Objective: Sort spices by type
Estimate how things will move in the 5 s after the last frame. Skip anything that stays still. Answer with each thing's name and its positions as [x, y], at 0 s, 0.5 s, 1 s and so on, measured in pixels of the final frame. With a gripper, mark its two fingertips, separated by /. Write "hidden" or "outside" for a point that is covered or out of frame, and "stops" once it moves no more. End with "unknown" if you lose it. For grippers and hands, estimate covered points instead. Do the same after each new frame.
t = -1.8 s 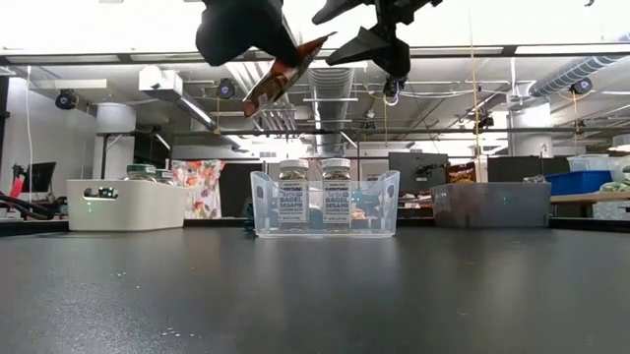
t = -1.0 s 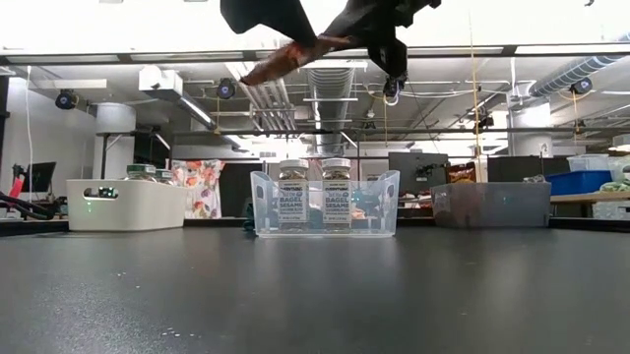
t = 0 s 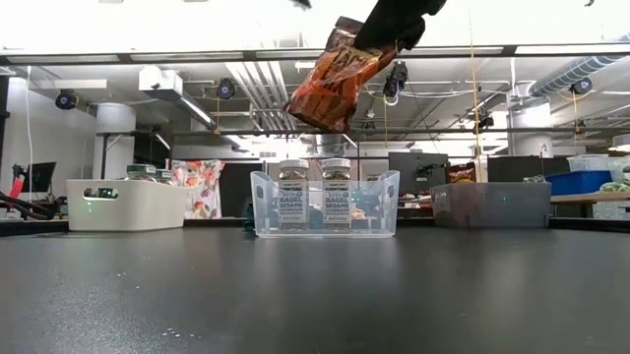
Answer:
orange taco seasoning packet: [341, 79] [341, 73] [340, 72] [329, 60] [326, 50] [314, 64] [309, 71] [316, 58] [318, 56] [320, 177] [321, 236]
left gripper: [307, 8]/[310, 5] [315, 29]/[319, 19] [334, 56]/[323, 58] [360, 54]/[330, 56] [351, 72]/[338, 63] [337, 97]/[329, 85] [331, 107]/[324, 94] [340, 90]/[332, 78] [343, 88]/[335, 75] [328, 102]/[324, 93] [276, 116]/[278, 110]
right gripper: [355, 46]/[355, 41] [356, 40]/[356, 34] [355, 39]/[355, 33] [346, 30]/[346, 24] [343, 19]/[344, 13] [352, 11]/[351, 5] [354, 8]/[352, 2] [342, 13]/[342, 7] [339, 17]/[338, 10] [357, 21]/[356, 14] [367, 79]/[365, 75]

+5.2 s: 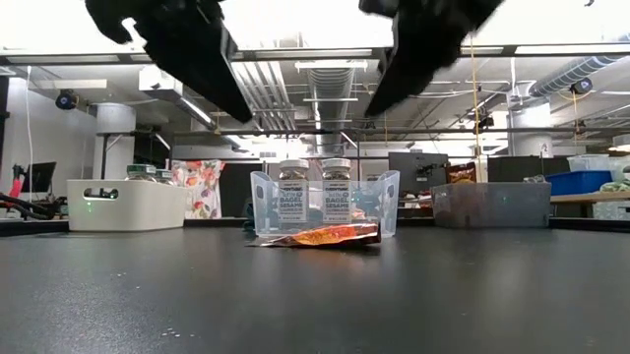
orange taco seasoning packet: [321, 236] [321, 236] [322, 235] [326, 235] [341, 237] [350, 240] [345, 240] [343, 210] [385, 70] [386, 21] [366, 19]
left gripper: [246, 122]/[251, 117] [231, 95]/[238, 89] [234, 92]/[241, 85] [235, 90]/[242, 84] [235, 111]/[242, 103] [235, 145]/[241, 137] [241, 139]/[247, 130] [252, 120]/[257, 113] [289, 48]/[294, 31] [308, 24]/[311, 10] [318, 25]/[318, 19]
right gripper: [369, 117]/[365, 113] [363, 218]/[348, 204] [367, 240]/[355, 223] [369, 234]/[361, 227] [402, 228]/[384, 220] [440, 217]/[407, 206] [407, 254]/[378, 234] [390, 215]/[383, 210] [405, 84]/[403, 76] [398, 47]/[399, 38] [382, 56]/[384, 48]

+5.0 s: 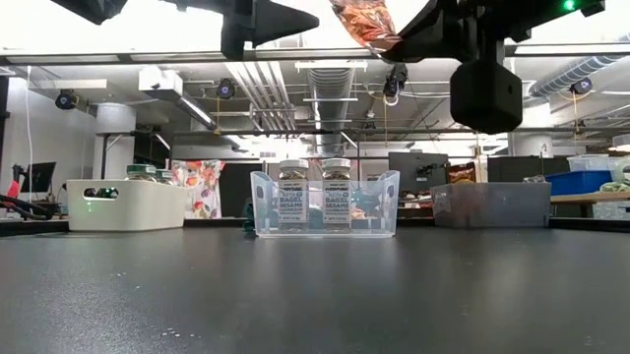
orange taco seasoning packet: [366, 19] [360, 10] [360, 6] [332, 40] [312, 64] [321, 45] [328, 28] [330, 22] [331, 20] [333, 17] [363, 39]
left gripper: [318, 25]/[318, 19] [333, 29]/[333, 23] [356, 3]/[352, 0] [335, 40]/[333, 34] [321, 64]/[319, 57] [335, 37]/[332, 32] [346, 14]/[341, 11] [346, 8]/[341, 7] [342, 18]/[333, 14] [335, 32]/[320, 25] [311, 73]/[304, 65]
right gripper: [382, 56]/[384, 48] [372, 41]/[374, 34] [360, 34]/[364, 28] [368, 21]/[369, 14] [373, 9]/[370, 3] [360, 2]/[359, 1] [352, 0]/[351, 0] [354, 0]/[353, 0] [356, 0]/[355, 0] [359, 0]/[358, 0] [377, 23]/[375, 21]

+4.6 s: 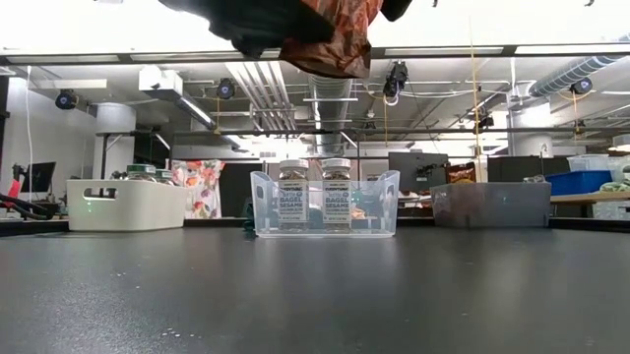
orange taco seasoning packet: [334, 17] [371, 45] [411, 74] [458, 106] [486, 120] [495, 148] [487, 169] [488, 173] [493, 178] [497, 185] [496, 188]
left gripper: [334, 35]/[317, 28] [305, 82]/[301, 75] [282, 115]/[287, 108] [274, 85]/[278, 78] [258, 26]/[262, 15] outside outside outside outside outside outside
right gripper: [359, 0]/[358, 0] [381, 29]/[379, 27] [409, 60]/[405, 57] [454, 94]/[450, 92] [482, 106]/[478, 105] [494, 133]/[490, 132] [484, 154]/[480, 153] [485, 159]/[481, 158] [489, 163]/[485, 162] [492, 172]/[488, 171] [493, 176]/[489, 176]

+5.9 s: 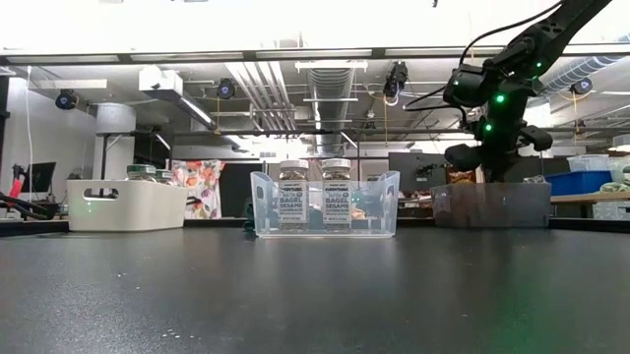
left gripper: outside outside outside outside outside outside outside outside outside [148, 8]/[146, 7] [152, 50]/[149, 43]
right gripper: [494, 184]/[489, 184] [497, 183]/[487, 184] [501, 182]/[484, 183] [503, 180]/[481, 182] [498, 170]/[476, 172] [472, 122]/[454, 126] [415, 72]/[406, 66] [349, 17]/[346, 12] [361, 16]/[360, 5] [419, 26]/[421, 15] [469, 46]/[472, 36]

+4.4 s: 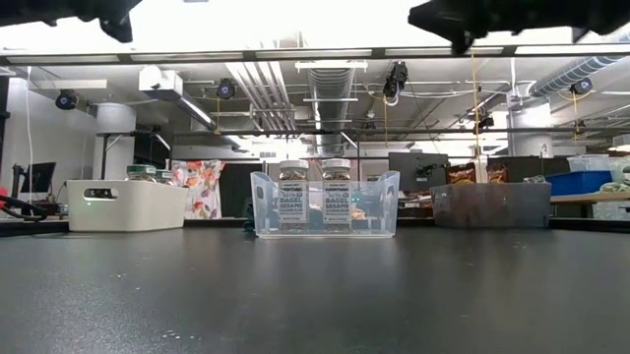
left gripper: [148, 0]/[146, 0] [151, 42]/[148, 36] [159, 87]/[159, 81] [163, 97]/[162, 91] [165, 103]/[164, 97] stops
right gripper: [408, 22]/[411, 11] [459, 42]/[462, 32] [489, 48]/[494, 38] [509, 31]/[515, 25] [511, 71]/[513, 65] [510, 73]/[512, 67] stops

